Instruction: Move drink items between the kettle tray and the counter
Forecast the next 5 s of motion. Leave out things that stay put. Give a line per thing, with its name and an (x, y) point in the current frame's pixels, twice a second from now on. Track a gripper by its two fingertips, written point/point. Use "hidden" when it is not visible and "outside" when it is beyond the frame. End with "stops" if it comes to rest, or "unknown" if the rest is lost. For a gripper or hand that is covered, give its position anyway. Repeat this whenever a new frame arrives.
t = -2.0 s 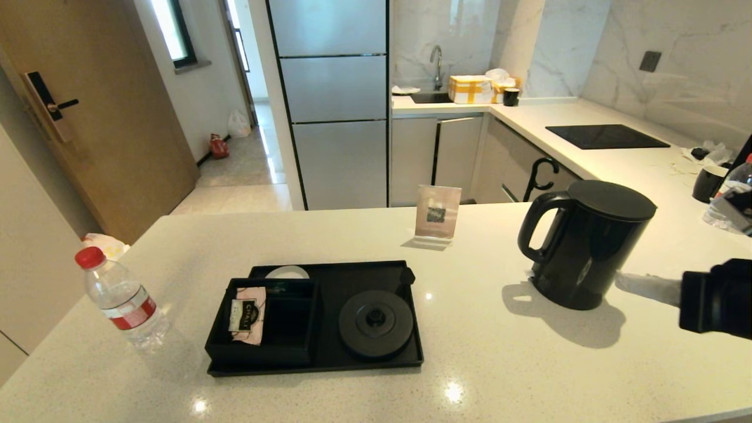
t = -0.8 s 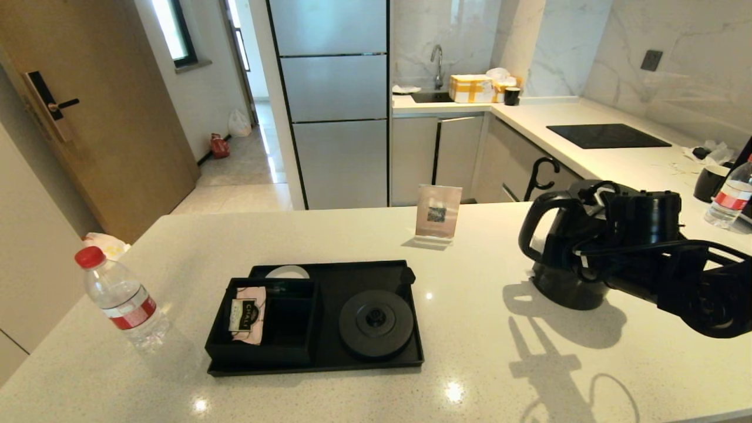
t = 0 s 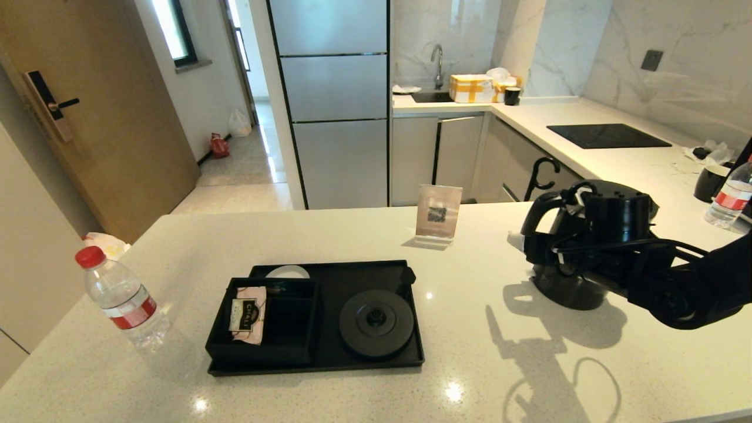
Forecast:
black electric kettle: (587, 243) (587, 243) (587, 243) (587, 243) (585, 242) (577, 241) (547, 241) (516, 238) (471, 248) (425, 254) (394, 259)
robot's right gripper: (507, 240)/(548, 244) (496, 231)/(541, 237) (491, 217)/(537, 226) (491, 217)/(531, 225) (506, 221)/(516, 222) (502, 220)/(512, 221) (482, 218)/(493, 217) (433, 242)/(443, 236) (404, 263)/(413, 254) (372, 269)/(380, 259) (329, 290)/(338, 277)

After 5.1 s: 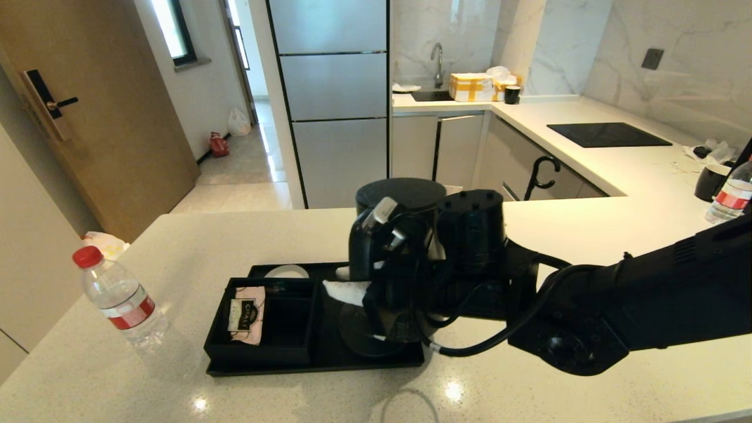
black electric kettle: (395, 260) (368, 275) (361, 278) (363, 278) (370, 274) stops
robot's right gripper: (322, 294)/(331, 281) (299, 318)/(309, 304) (296, 335)/(305, 320) (301, 350)/(309, 334) (305, 330)/(313, 316) (313, 321)/(321, 308) (317, 335)/(324, 322) (310, 347)/(329, 309) (311, 362)/(337, 307) (324, 370)/(352, 306) (333, 362)/(363, 294)

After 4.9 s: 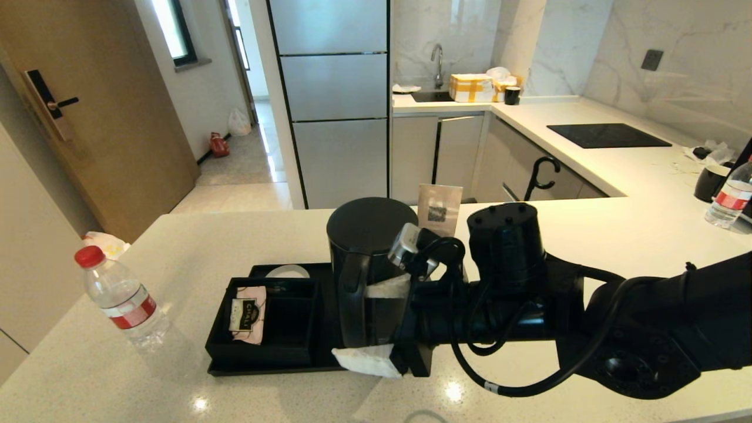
robot's right gripper: (332, 365)/(361, 297) (358, 325)/(387, 267) (419, 289)/(445, 241) (507, 237)/(535, 212) outside outside outside outside outside outside outside

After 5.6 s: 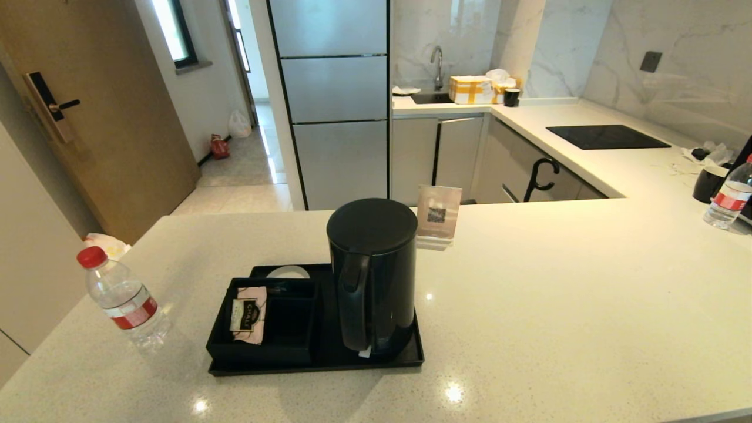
clear water bottle with red cap: (123, 300) (123, 300) (123, 300) (123, 300) (123, 300) (123, 300) (123, 300) (123, 300) (123, 300) (124, 297) (126, 282)
robot's left gripper: outside outside outside/(2, 393) (51, 380)/(55, 378) (63, 360)/(94, 349) (65, 340)/(126, 316) (66, 324)/(137, 295) (63, 312)/(137, 283) (75, 301)/(146, 275) (96, 285)/(136, 272) (101, 266)/(136, 257)

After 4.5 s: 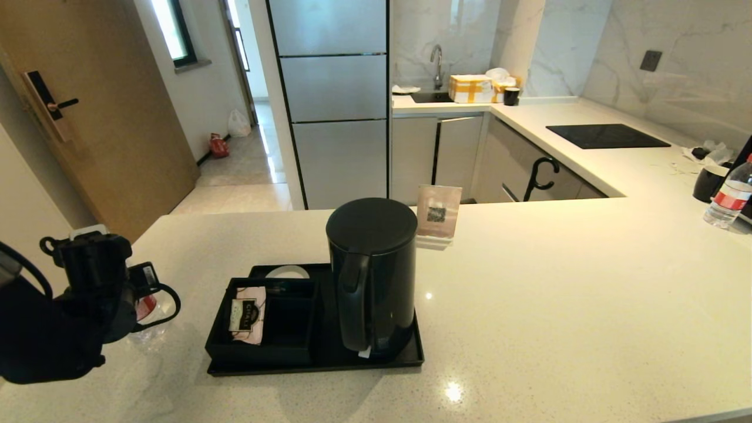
clear water bottle with red cap: (125, 297) (127, 280) (147, 251) (216, 180) (264, 197) (278, 230) (276, 241) (280, 250) stops
robot's left gripper: (97, 284)/(136, 272) (101, 265)/(136, 255) (126, 233)/(160, 226) (197, 156)/(227, 153) (245, 175)/(272, 173) (258, 207)/(283, 204) (260, 220)/(285, 217) (264, 232)/(289, 230) (258, 236)/(294, 233) (251, 240)/(298, 237) (241, 251)/(297, 249)

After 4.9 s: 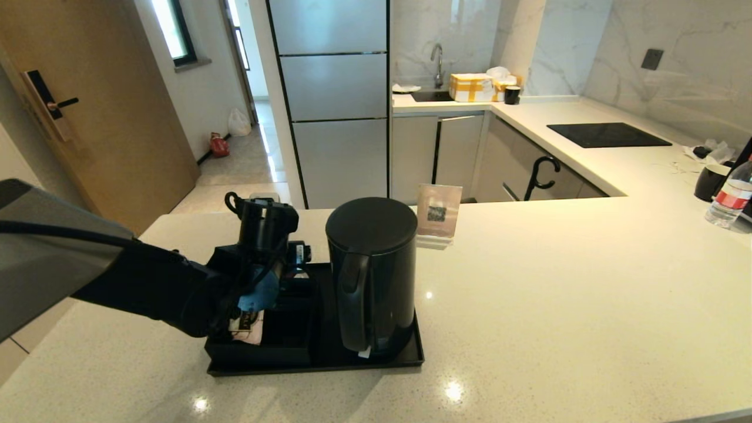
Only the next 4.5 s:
robot's left gripper: (244, 248)/(298, 246) (215, 267)/(280, 267) (170, 282)/(233, 286) (41, 238)/(45, 237) outside outside outside outside stops

